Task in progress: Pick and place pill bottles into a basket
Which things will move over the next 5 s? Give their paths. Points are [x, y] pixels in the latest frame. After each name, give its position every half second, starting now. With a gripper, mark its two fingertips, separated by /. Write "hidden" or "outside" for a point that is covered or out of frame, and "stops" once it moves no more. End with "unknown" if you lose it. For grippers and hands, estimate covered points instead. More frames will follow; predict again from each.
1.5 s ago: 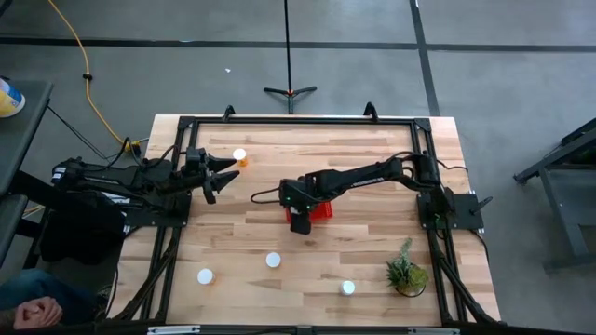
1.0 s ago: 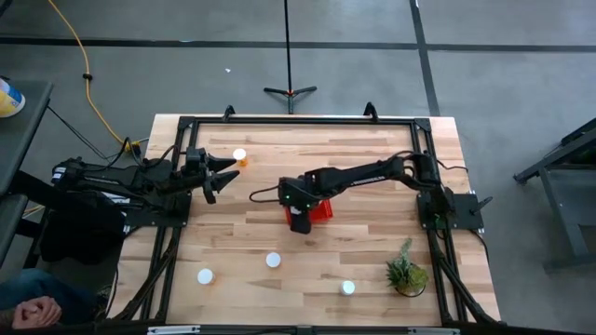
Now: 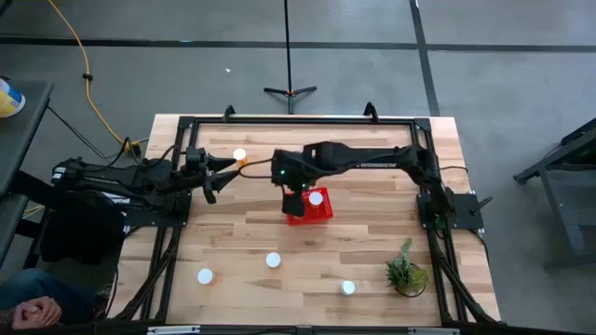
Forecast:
robot's right gripper: [284, 201]/[286, 186] [303, 211]/[305, 193] [328, 257]/[324, 237] [346, 290]/[341, 269] [337, 285]/[336, 265] [340, 295]/[338, 274] [344, 304]/[340, 281] [351, 306]/[348, 285] [349, 306]/[345, 284] [350, 303]/[347, 283] [350, 299]/[348, 287]

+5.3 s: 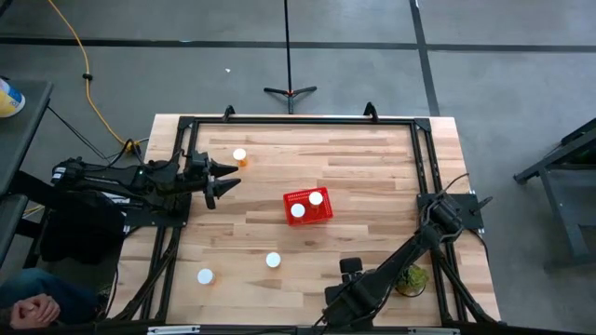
robot's right gripper: [353, 298]/[351, 286] [341, 270]/[340, 259] [325, 235]/[324, 225] [311, 214]/[312, 204] [312, 214]/[313, 205] [313, 217]/[314, 209] [313, 216]/[315, 208] [291, 193]/[293, 181] [316, 190]/[316, 183] [348, 170]/[350, 166] [356, 153]/[361, 147]

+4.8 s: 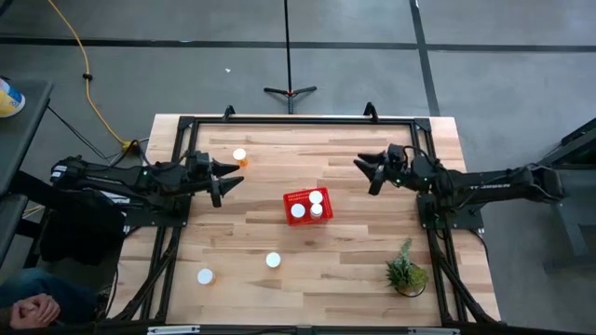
robot's left gripper: [240, 167]/[244, 178] [246, 178]/[246, 195] [236, 205]/[237, 223] [223, 230]/[223, 252] [213, 255]/[211, 279] [211, 268]/[210, 292] [207, 266]/[208, 288] stops
robot's right gripper: [354, 160]/[357, 154] [357, 150]/[363, 143] [357, 150]/[363, 144] [356, 154]/[363, 147] stops

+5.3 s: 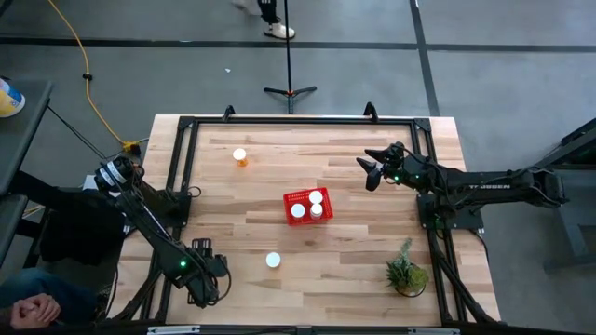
orange pill bottle: hidden hidden hidden hidden hidden hidden [276, 202] [282, 201] [290, 200] [294, 200] [296, 202]
robot's left gripper: [209, 263]/[208, 285] [209, 266]/[208, 282] [207, 266]/[207, 282] [211, 264]/[211, 279] [222, 248]/[221, 264] [241, 228]/[239, 243] [271, 196]/[270, 210] [287, 190]/[286, 204] [294, 189]/[293, 203] [300, 193]/[298, 207] [299, 196]/[298, 205]

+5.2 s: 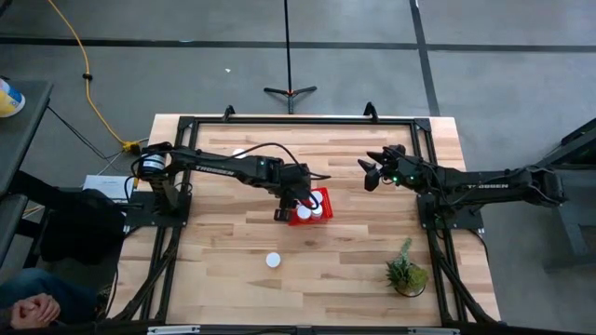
robot's left gripper: [300, 195]/[298, 205] [297, 190]/[294, 208] [266, 181]/[269, 201] [244, 152]/[251, 165] [233, 132]/[244, 145] [230, 133]/[243, 146] [233, 143]/[246, 155] [235, 150]/[248, 163] stops

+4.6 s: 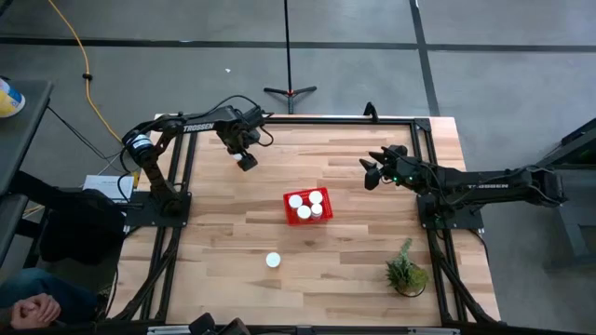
orange pill bottle: [240, 157] [240, 157] [240, 157] [252, 156] [280, 164] [297, 178] [305, 189] [306, 191] [306, 192] [305, 195] [306, 198]
robot's left gripper: [236, 151]/[246, 165] [237, 153]/[243, 163] [237, 153]/[243, 163] [251, 151]/[256, 161] [279, 158]/[283, 170] [297, 174]/[299, 187] [300, 182]/[301, 195] [303, 184]/[304, 197] [301, 185]/[302, 198] stops

